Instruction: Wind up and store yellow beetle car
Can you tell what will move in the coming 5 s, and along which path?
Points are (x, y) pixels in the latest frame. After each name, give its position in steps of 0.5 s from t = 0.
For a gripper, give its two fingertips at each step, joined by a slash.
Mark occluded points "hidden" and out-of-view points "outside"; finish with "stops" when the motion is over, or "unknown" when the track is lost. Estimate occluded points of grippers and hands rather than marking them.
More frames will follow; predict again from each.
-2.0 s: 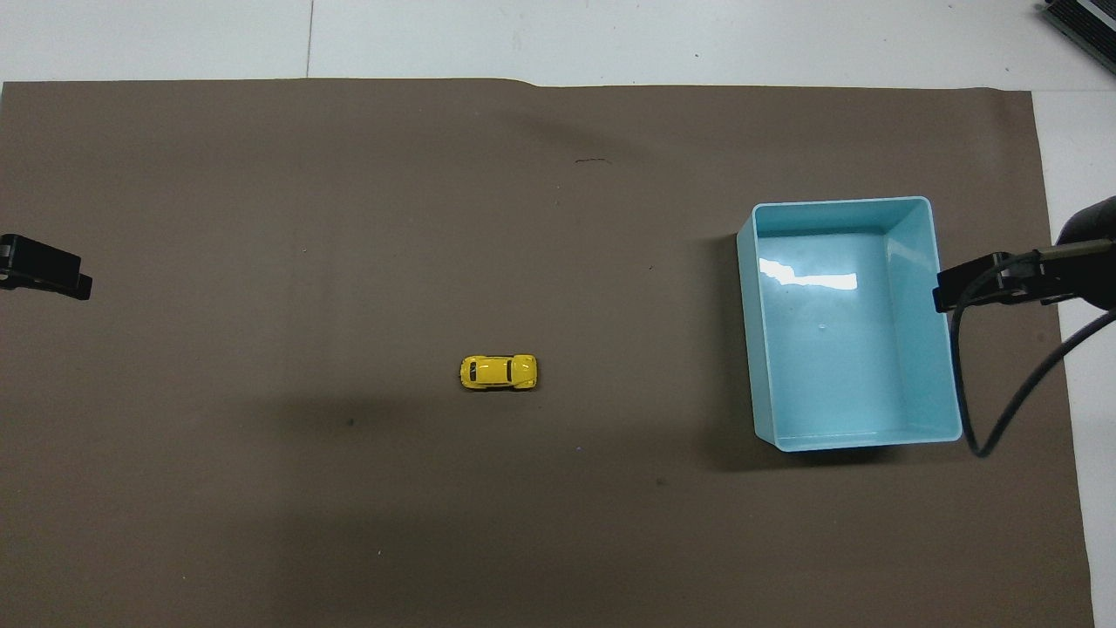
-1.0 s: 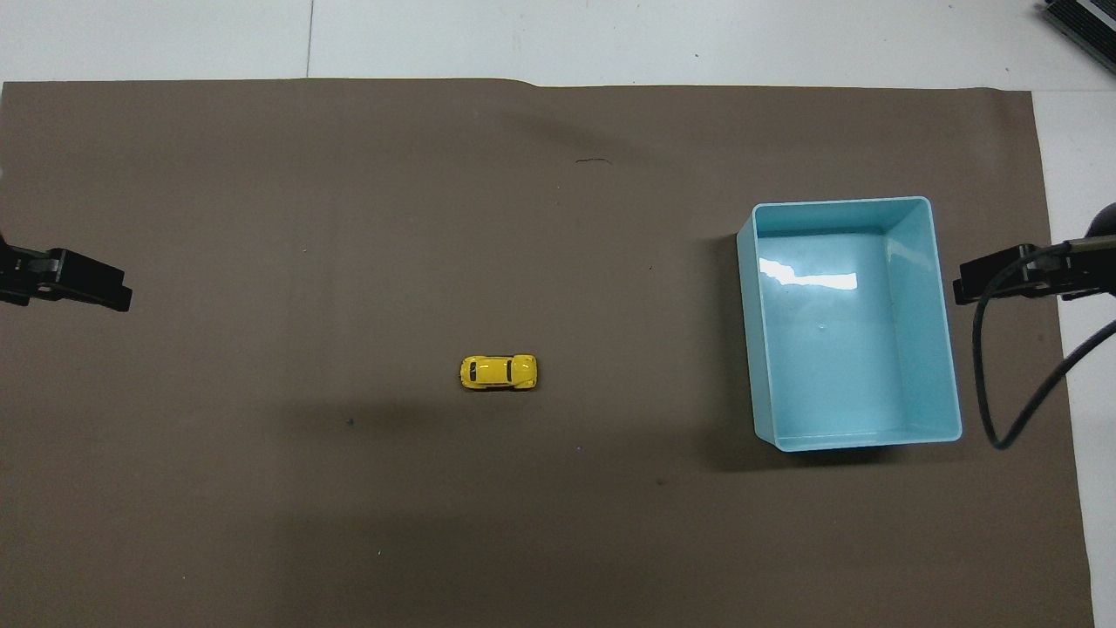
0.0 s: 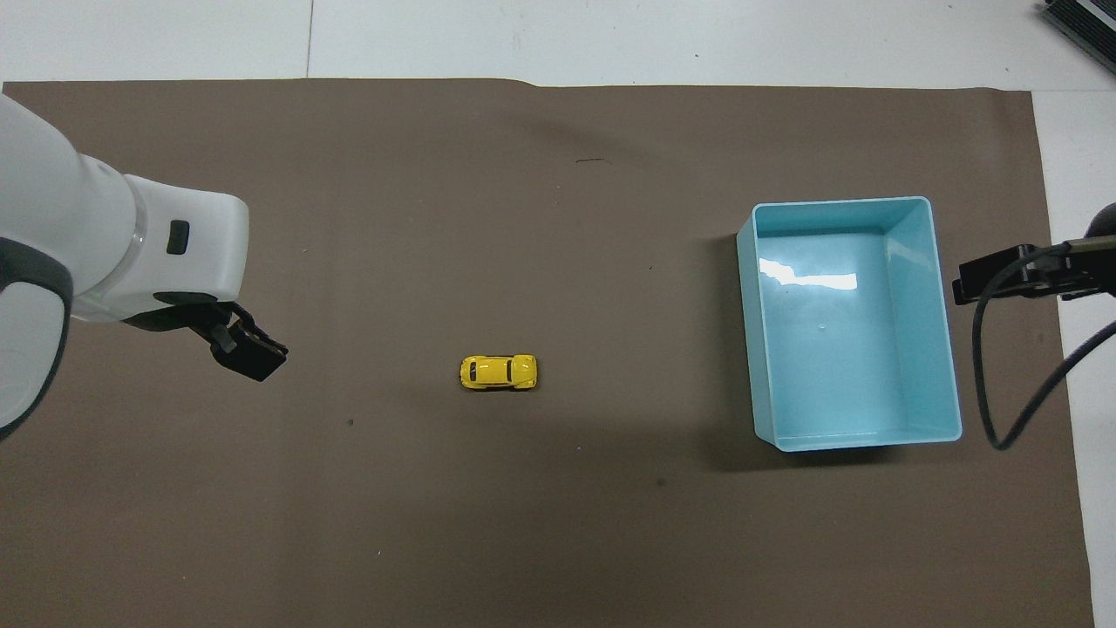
yellow beetle toy car: (499, 372) (499, 372) (499, 372) (499, 372) (499, 372) (499, 371) (496, 368) (465, 364) (419, 356) (377, 350) (379, 352)
robot's left gripper: (273, 351)/(214, 287) (295, 363)/(271, 284) (390, 377)/(375, 307) (465, 378)/(454, 314) (499, 394)/(490, 334) (501, 383)/(496, 347) (498, 379)/(495, 350) (466, 375)/(464, 346) (415, 366)/(416, 337) (369, 358)/(371, 329) (359, 363)/(361, 321)

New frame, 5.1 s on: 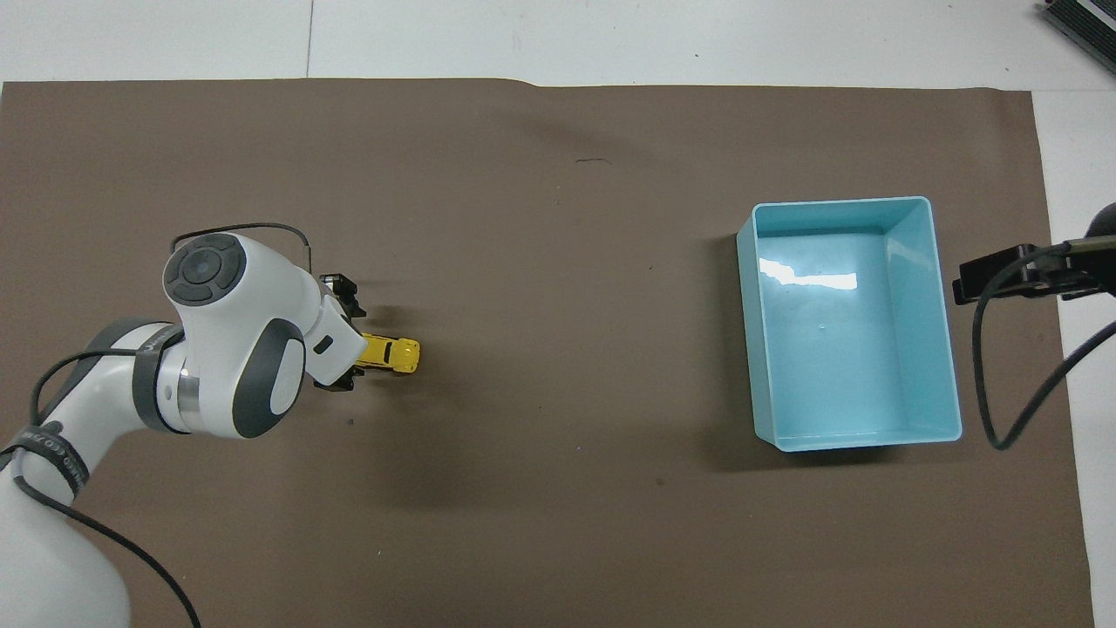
yellow beetle toy car: (382, 352) (538, 374) (697, 406) (713, 403) stops
robot's left gripper: (356, 366)/(357, 313) (326, 338)/(304, 282) (298, 294)/(236, 258) (207, 256)/(130, 242) (140, 282)/(55, 269) (120, 307)/(30, 298) (108, 302)/(11, 297) stops
robot's right gripper: (1063, 288)/(963, 292) (1063, 288)/(963, 292) (1068, 288)/(968, 291) (1067, 288)/(967, 291) (1042, 281)/(948, 301) (1003, 278)/(937, 344) (956, 281)/(928, 371) (847, 291)/(850, 383) (791, 307)/(799, 390) (751, 315)/(761, 391) (739, 331)/(748, 403)

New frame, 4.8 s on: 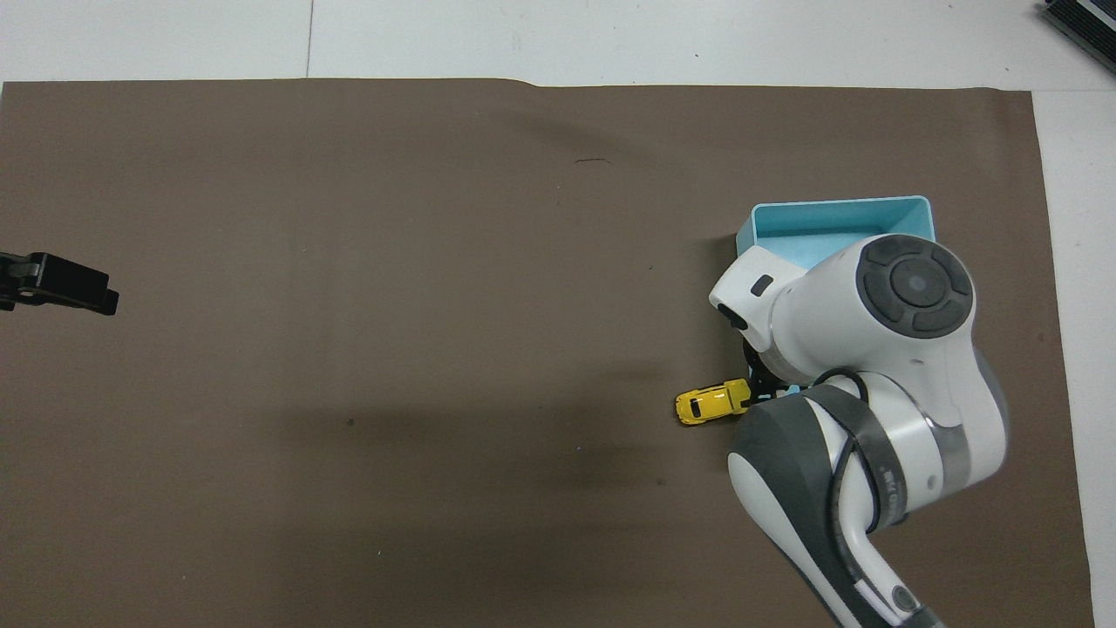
yellow beetle toy car: (713, 403) (713, 403) (713, 403) (713, 403) (713, 403) (713, 399) (704, 386) (700, 373) (711, 363) (740, 344) (813, 327)
robot's right gripper: (740, 326)/(750, 398) (726, 343)/(735, 411) (718, 351)/(727, 417) (712, 356)/(720, 418) (709, 361)/(718, 421) (711, 382)/(716, 411) (703, 368)/(708, 398) (696, 356)/(702, 386) (701, 346)/(707, 378) (735, 326)/(741, 360) (812, 310)/(820, 344)

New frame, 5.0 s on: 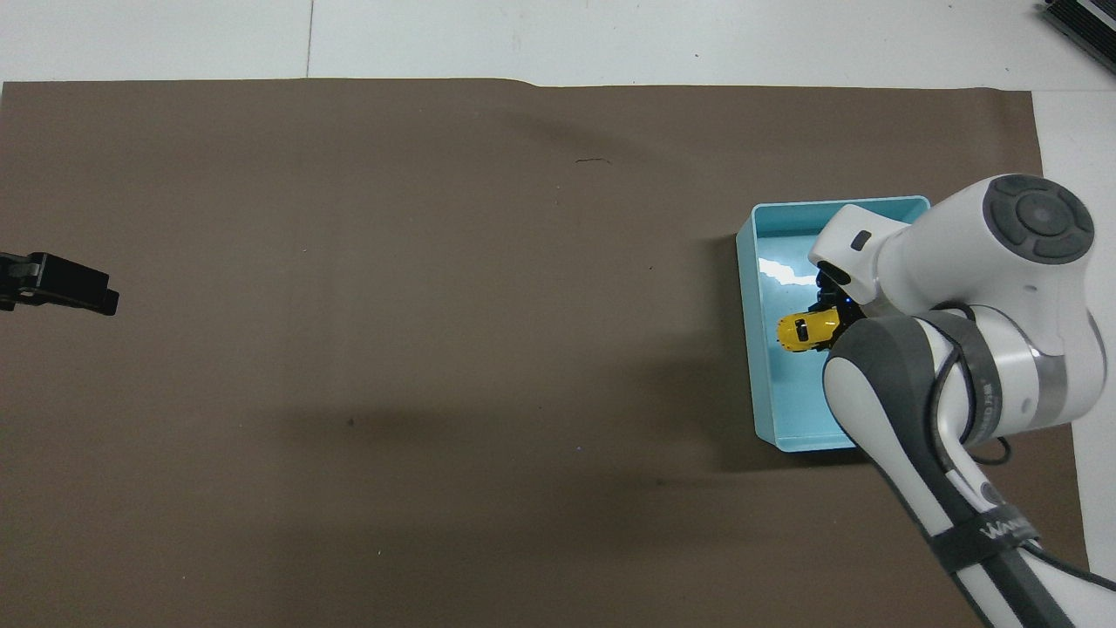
yellow beetle toy car: (820, 326) (853, 329) (853, 337) (837, 341) (829, 343) stops
robot's right gripper: (817, 310)/(824, 343) (854, 312)/(860, 345) (852, 323)/(857, 354) (836, 324)/(839, 354) (824, 326)/(828, 356) (832, 305)/(839, 366) (871, 289)/(860, 355) (919, 260)/(879, 324) (957, 258)/(886, 301) (962, 252)/(871, 259) (975, 276)/(881, 267)

